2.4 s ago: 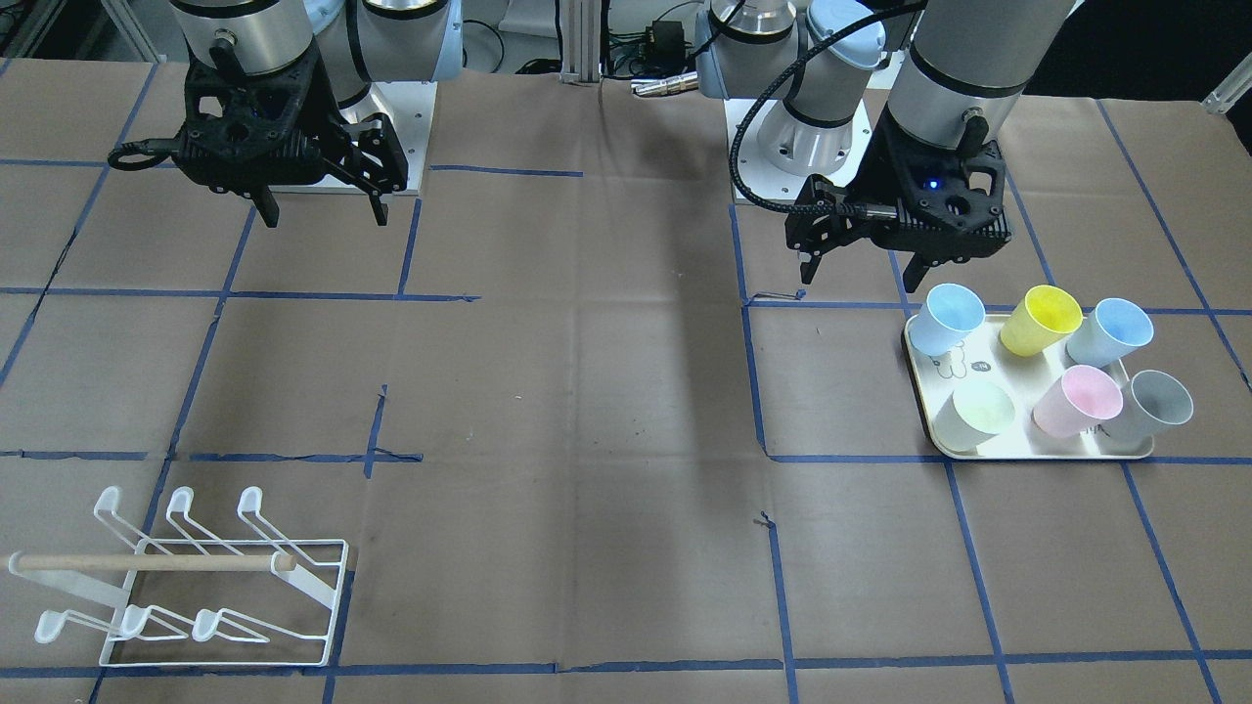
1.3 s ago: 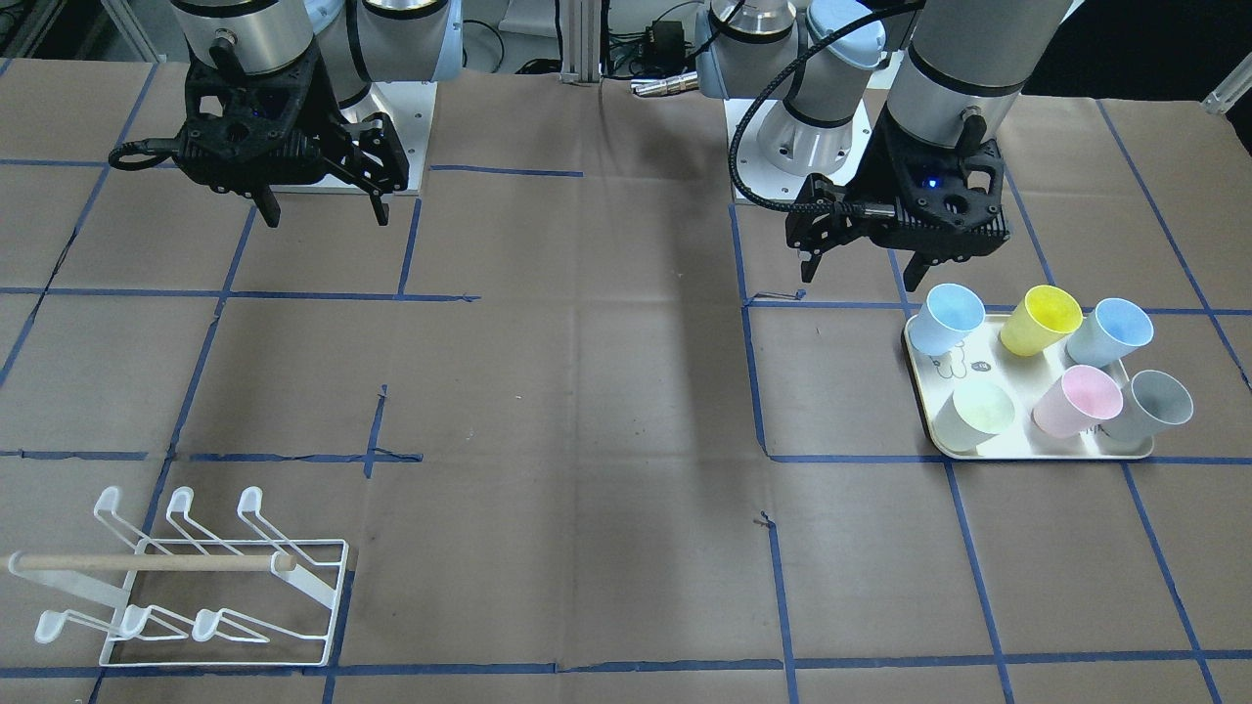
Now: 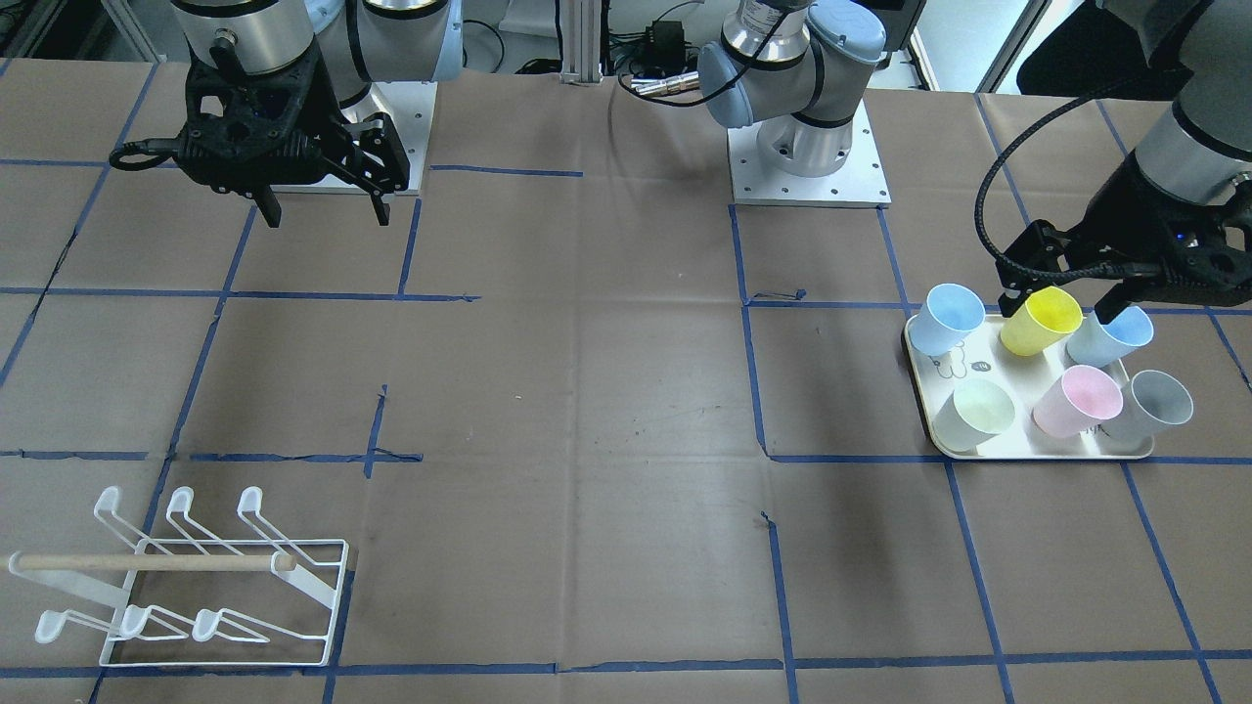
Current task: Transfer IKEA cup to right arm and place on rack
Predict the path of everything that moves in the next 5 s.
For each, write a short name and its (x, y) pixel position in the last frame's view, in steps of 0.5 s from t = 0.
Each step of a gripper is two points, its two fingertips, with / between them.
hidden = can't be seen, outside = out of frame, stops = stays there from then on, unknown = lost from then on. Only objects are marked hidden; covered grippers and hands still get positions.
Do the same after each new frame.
white plastic cup: (974, 413) (974, 413) (974, 413) (974, 413) (974, 413) (974, 413) (991, 413) (1020, 413) (1033, 416) (1042, 420) (985, 433)
robot's left gripper: (1092, 315)/(1004, 309) (1085, 353)/(1002, 346) (1023, 394)/(950, 387) (983, 406)/(917, 398) (980, 402)/(915, 398) (974, 404)/(924, 401) (960, 405)/(957, 405) (1011, 393)/(1009, 393) (1076, 357)/(1073, 357) (1050, 371)/(1047, 371) (972, 429)/(969, 428)
robot's right gripper: (382, 222)/(284, 223) (382, 222)/(284, 223) (382, 222)/(285, 223) (382, 222)/(285, 223) (383, 222)/(285, 223) (384, 224)/(286, 225) (386, 233)/(289, 234) (384, 232)/(285, 233) (368, 260)/(258, 263) (425, 330)/(332, 332) (459, 377)/(412, 384)

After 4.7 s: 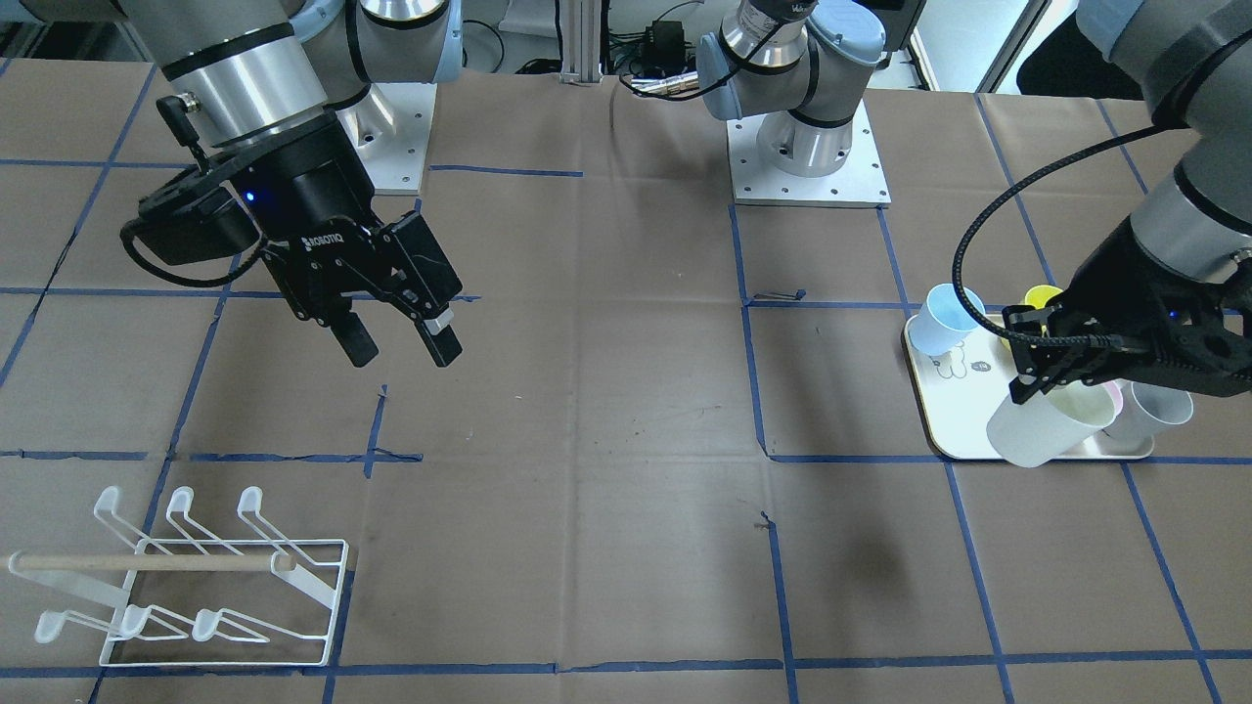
white plastic cup: (1047, 422) (932, 442) (818, 462) (740, 451) (677, 429) (615, 406) (604, 403) stops
robot's left gripper: (1017, 397)/(1014, 397) (927, 446)/(924, 445) (783, 434)/(780, 432) (674, 383)/(671, 381) (625, 365)/(623, 363) (597, 363)/(596, 361) stops
robot's right gripper: (448, 361)/(375, 362) (451, 374)/(431, 388) (471, 360)/(479, 382) (552, 338)/(550, 357) (558, 356)/(556, 366) (520, 388)/(530, 391) (498, 396)/(518, 403) (518, 396)/(534, 402) (540, 405)/(553, 410) (557, 413)/(567, 418) (571, 420)/(579, 423)

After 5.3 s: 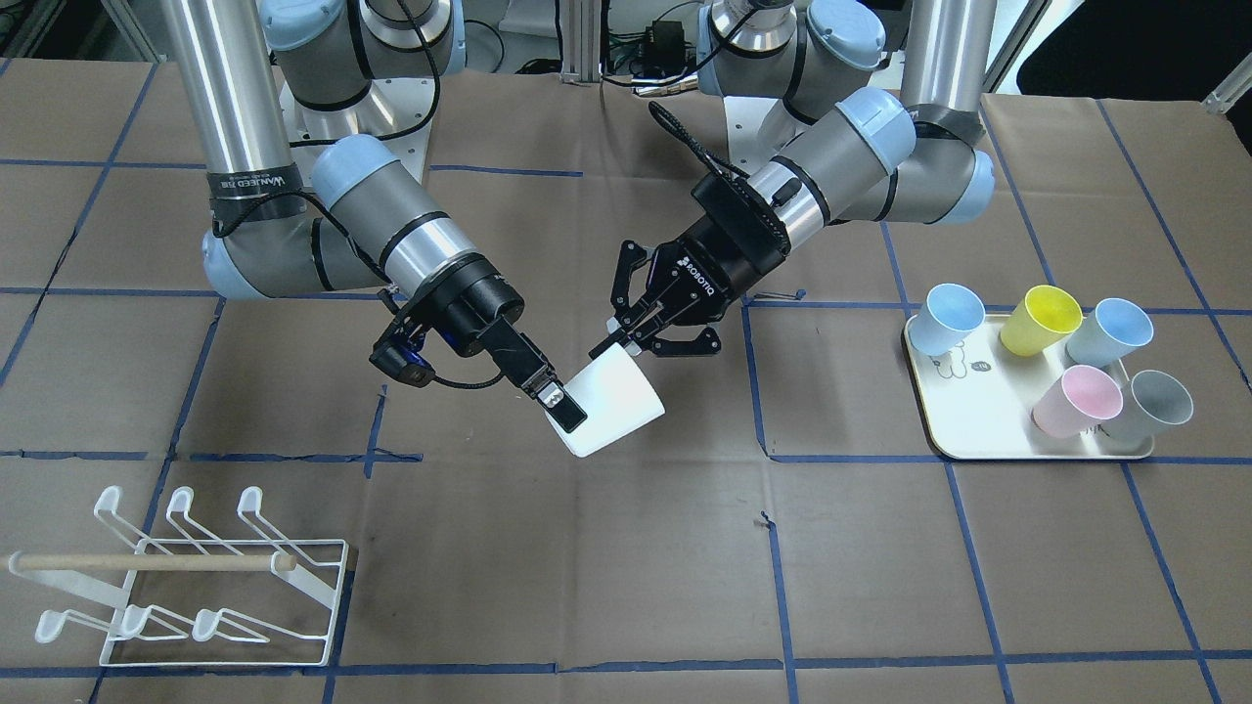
white plastic cup: (604, 403) (604, 403) (604, 403) (604, 402) (604, 401) (604, 400) (604, 399) (578, 417) (515, 451) (402, 510) (289, 560)
robot's left gripper: (595, 363)/(593, 361) (595, 363)/(593, 361) (595, 364)/(593, 361) (595, 363)/(593, 361) (595, 363)/(593, 361) (602, 371)/(587, 353) (630, 386)/(579, 326) (713, 398)/(640, 323) (825, 424)/(744, 356) (889, 488)/(798, 447) (899, 452)/(803, 440)
robot's right gripper: (576, 425)/(583, 428) (590, 434)/(594, 435) (592, 436)/(597, 436) (593, 435)/(599, 435) (600, 435)/(604, 434) (602, 432)/(606, 432) (602, 432)/(606, 432) (576, 451)/(584, 453) (493, 489)/(491, 508) (412, 525)/(364, 561) (284, 573)/(203, 600)

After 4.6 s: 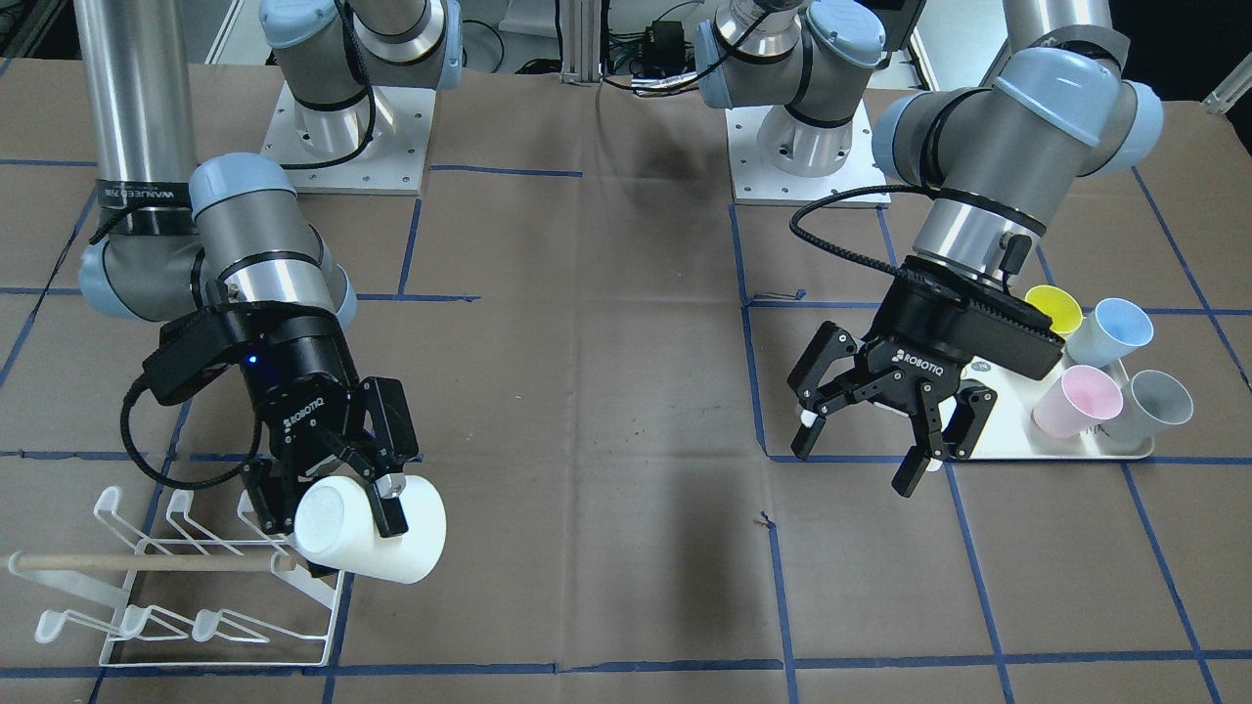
white plastic cup: (370, 528) (271, 567) (165, 612) (165, 620) (166, 629) (176, 633) (199, 632) (220, 632) stops
robot's left gripper: (893, 490)/(800, 454) (899, 434)/(804, 426) (909, 309)/(817, 313) (907, 279)/(817, 284) (952, 251)/(872, 257) (992, 229)/(920, 235) (1012, 226)/(944, 229) (1001, 252)/(935, 253) (980, 284)/(918, 284) (963, 303)/(904, 302) (958, 308)/(901, 307)
robot's right gripper: (397, 532)/(340, 568) (253, 582)/(168, 607) (191, 627)/(105, 646) (174, 653)/(92, 668) (183, 656)/(105, 671) (196, 653)/(120, 667) (209, 648)/(136, 662) (222, 641)/(127, 659) (214, 641)/(108, 663) (217, 616)/(97, 656) (280, 551)/(168, 599)

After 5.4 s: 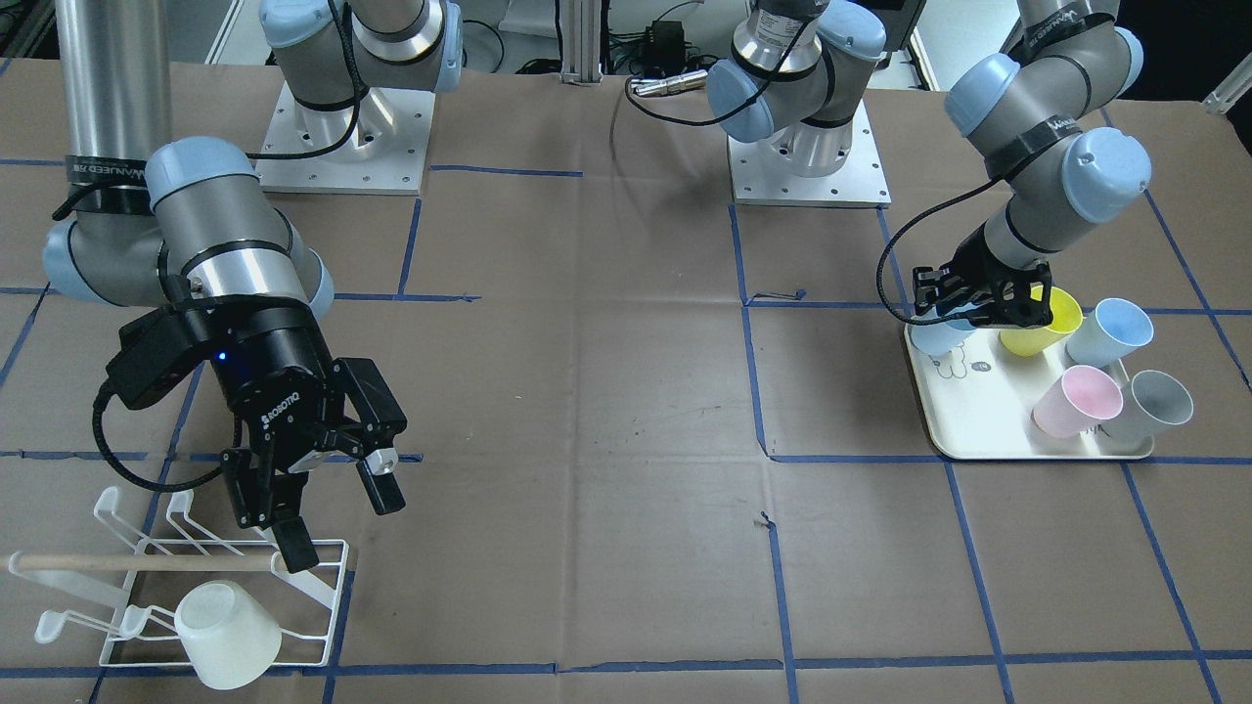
light blue plastic cup: (947, 319) (980, 310) (1011, 312) (1036, 346) (1062, 379) (984, 452) (909, 489) (776, 493) (686, 492) (653, 488) (619, 483)
robot's left gripper: (938, 309)/(916, 309) (944, 307)/(942, 307) (1002, 272)/(1000, 272) (1064, 244)/(1062, 244) (1036, 349)/(1033, 348) (967, 426)/(964, 425) (856, 450)/(853, 448) (730, 454)/(728, 451) (641, 453)/(639, 451) (609, 450)/(607, 448) (606, 446)/(604, 444)
robot's right gripper: (382, 513)/(302, 566) (409, 506)/(356, 553) (395, 513)/(387, 541) (408, 504)/(424, 523) (444, 494)/(459, 514) (461, 500)/(472, 513) (471, 502)/(479, 514) (494, 494)/(497, 506) (515, 487)/(516, 498) (527, 492)/(532, 497) (537, 502)/(541, 503)

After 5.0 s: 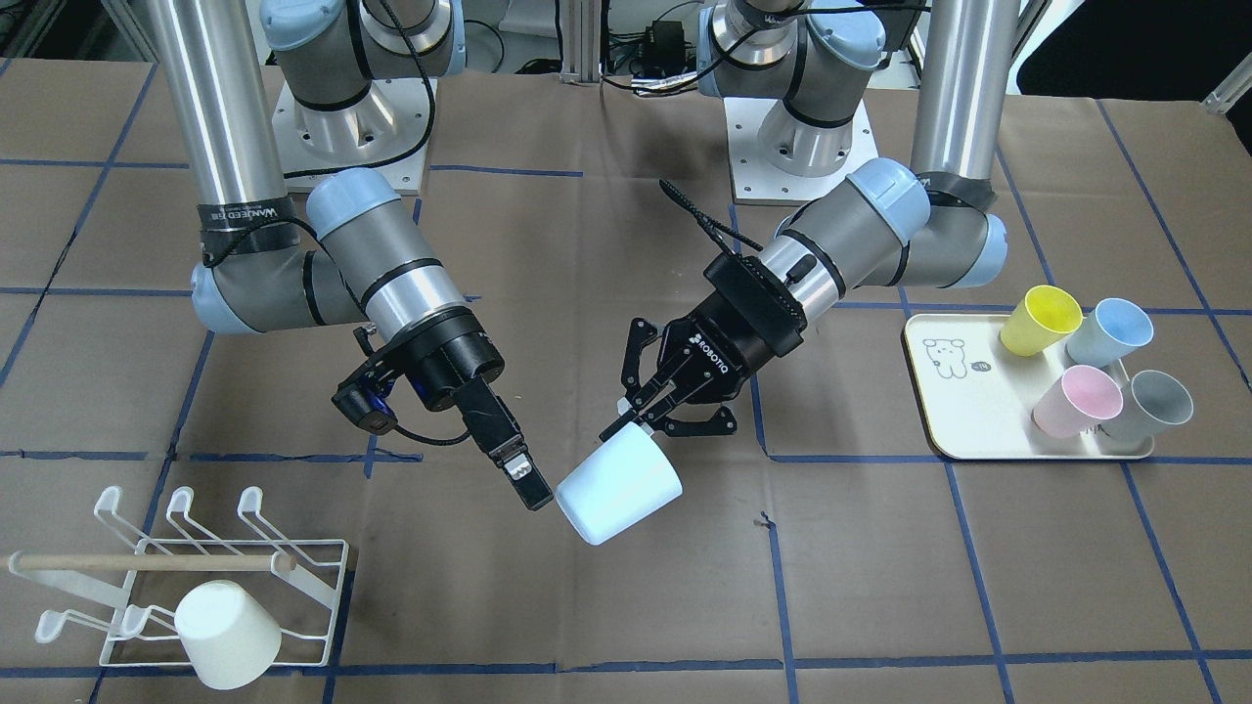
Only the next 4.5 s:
robot's left gripper: (606, 446)/(604, 443) (607, 444)/(605, 442) (607, 445)/(605, 443) (607, 445)/(605, 442) (607, 444)/(605, 442) (607, 444)/(605, 442) (607, 444)/(605, 442) (607, 444)/(605, 442) (608, 445)/(604, 440) (626, 461)/(591, 419)
robot's right gripper: (538, 502)/(542, 503) (559, 513)/(561, 513) (573, 515)/(572, 515) (590, 523)/(590, 522) (596, 526)/(595, 524) (601, 524)/(600, 520) (617, 513)/(616, 510) stops

